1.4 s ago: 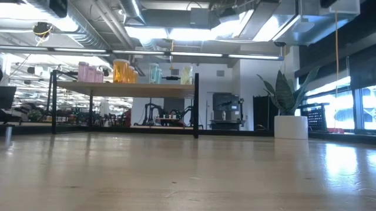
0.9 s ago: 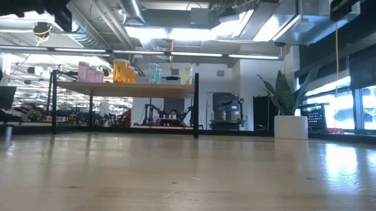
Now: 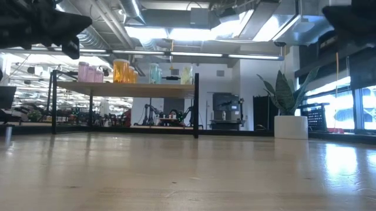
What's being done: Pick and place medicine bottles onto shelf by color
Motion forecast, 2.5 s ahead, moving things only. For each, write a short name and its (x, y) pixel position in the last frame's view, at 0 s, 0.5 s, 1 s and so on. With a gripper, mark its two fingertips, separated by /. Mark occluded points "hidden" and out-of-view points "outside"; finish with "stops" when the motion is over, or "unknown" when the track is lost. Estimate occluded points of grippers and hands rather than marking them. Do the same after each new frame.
robot's right gripper: (326, 6)/(326, 6) (319, 28)/(318, 28) (319, 33)/(318, 34) stops

